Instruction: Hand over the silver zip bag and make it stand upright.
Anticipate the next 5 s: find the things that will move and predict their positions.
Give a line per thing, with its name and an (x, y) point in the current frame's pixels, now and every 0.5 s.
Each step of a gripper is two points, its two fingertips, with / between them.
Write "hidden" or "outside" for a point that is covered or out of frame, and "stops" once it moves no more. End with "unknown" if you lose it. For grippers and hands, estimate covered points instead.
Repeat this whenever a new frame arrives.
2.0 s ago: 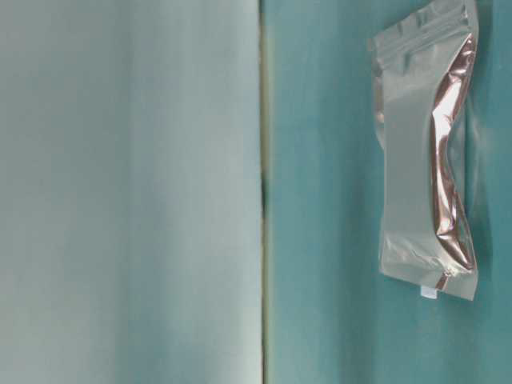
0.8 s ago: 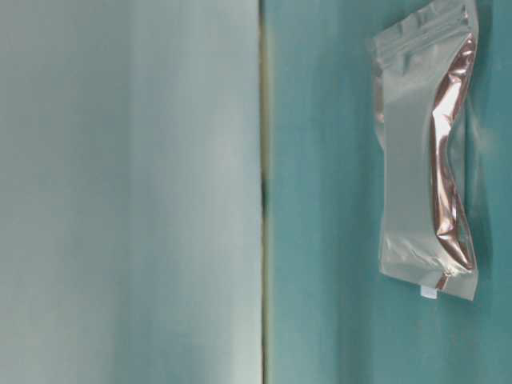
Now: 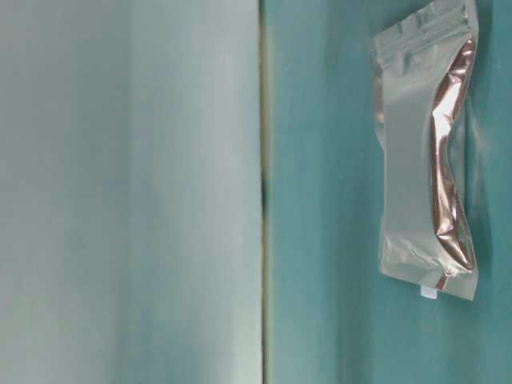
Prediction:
silver zip bag: (425, 152) (425, 152) (424, 152) (410, 155) (392, 158) (359, 144) (301, 113) (273, 130) (260, 164) (284, 166) (296, 167)
left gripper: outside (381, 54)/(449, 34) (388, 102)/(441, 67) (372, 102)/(406, 77) (351, 97)/(367, 85) (298, 95)/(302, 91) (214, 101)/(216, 100) (198, 132)/(198, 133) (194, 163)/(194, 163) (216, 167)/(216, 167) (228, 169)/(227, 169)

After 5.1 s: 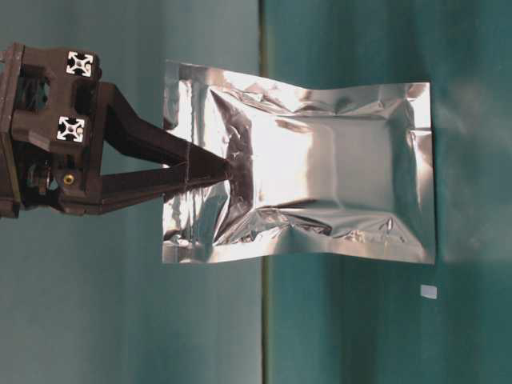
left gripper: (230, 170)/(229, 170) (230, 172)/(229, 172) (232, 172)/(231, 172) (233, 174)/(233, 174) (234, 174)/(233, 174) (235, 174)/(234, 174) (236, 172)/(235, 173) (241, 165)/(234, 171) (246, 144)/(212, 173) (205, 160)/(171, 176) (162, 125)/(143, 143)
right gripper: outside outside outside (334, 245)/(318, 238) (368, 185)/(348, 188) (376, 162)/(363, 166) (376, 161)/(368, 165) (378, 160)/(372, 163) stops

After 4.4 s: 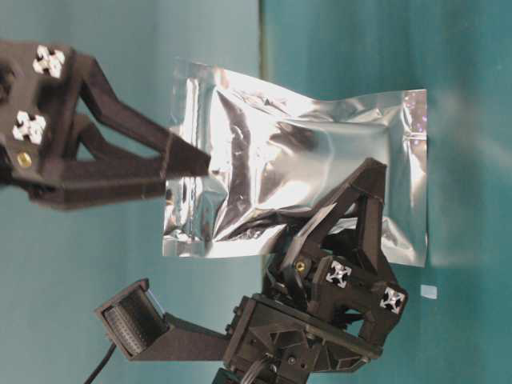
left gripper: (210, 164)/(174, 179) (167, 128)/(146, 146) (124, 93)/(117, 113) (116, 54)/(110, 81) (111, 39)/(106, 69) stops

